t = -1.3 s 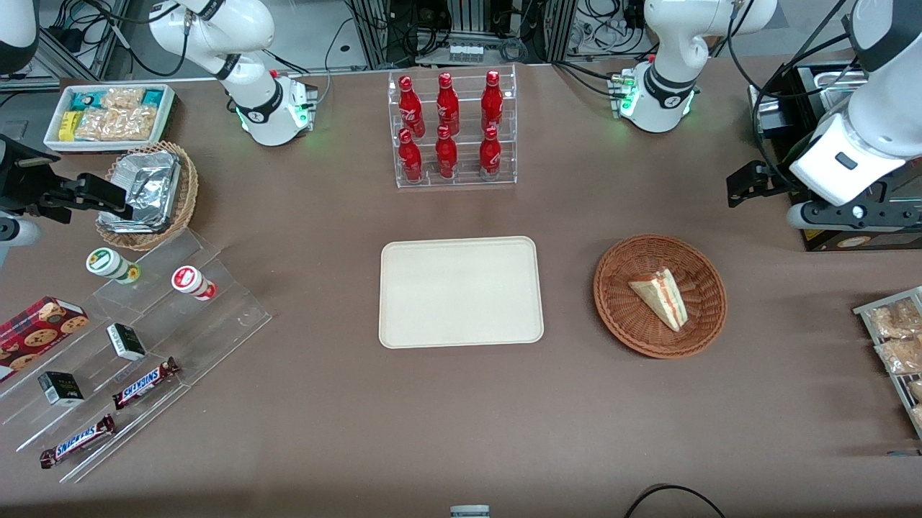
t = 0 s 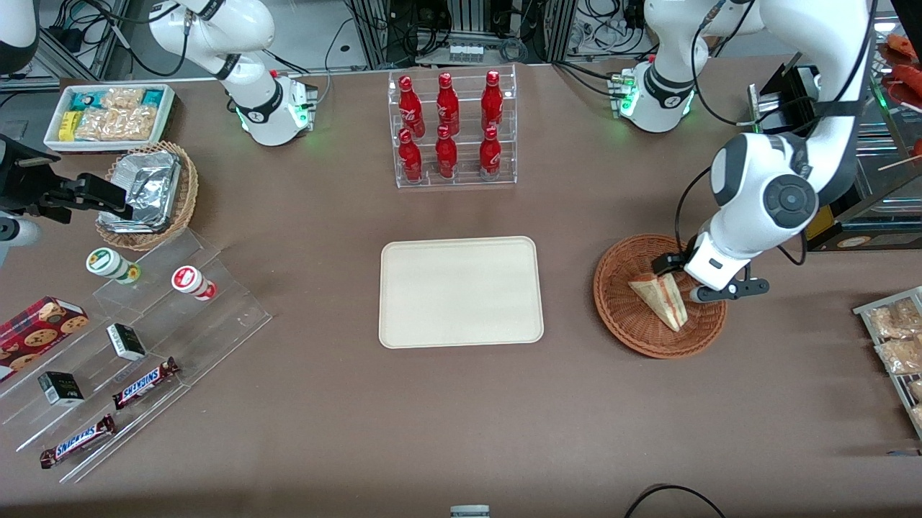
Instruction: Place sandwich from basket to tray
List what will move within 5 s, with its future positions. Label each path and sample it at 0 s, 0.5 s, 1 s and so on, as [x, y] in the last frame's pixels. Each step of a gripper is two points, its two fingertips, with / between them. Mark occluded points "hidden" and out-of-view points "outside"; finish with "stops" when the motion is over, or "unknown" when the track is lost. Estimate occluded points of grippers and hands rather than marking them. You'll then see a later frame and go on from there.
wrapped triangular sandwich: [661, 298] [661, 298] [661, 298] [661, 302] [614, 301] [564, 299] [526, 300] [488, 301] [462, 301] stops
gripper: [661, 272]/[702, 266] [651, 295]/[679, 272] [648, 298]/[673, 273] [652, 295]/[665, 281] [642, 288]/[647, 284] [566, 286]/[572, 284] [494, 278]/[500, 277] [459, 280]/[465, 279] stops

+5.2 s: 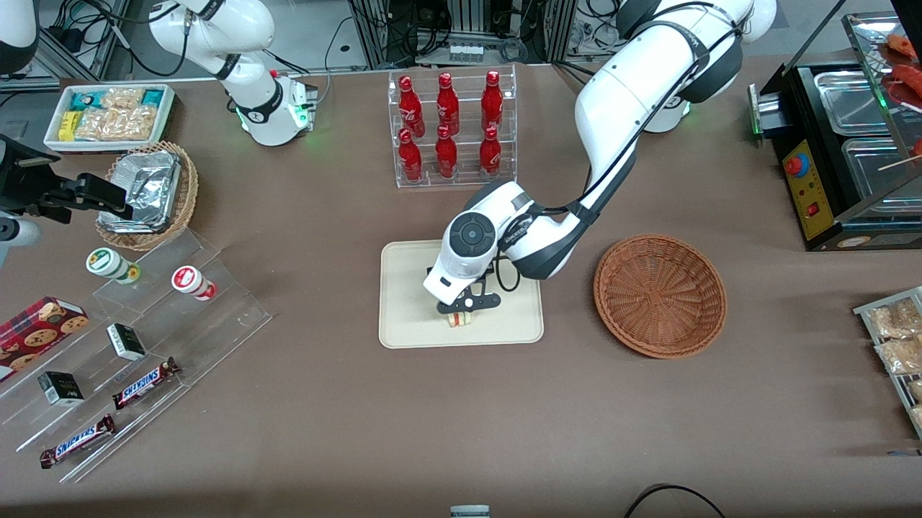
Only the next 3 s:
gripper: [449, 281]/[467, 279] [442, 288]/[482, 281] [454, 276]/[500, 269] [506, 286]/[554, 274] [582, 292]/[632, 283] [667, 272]/[722, 273] [735, 225]/[795, 233]

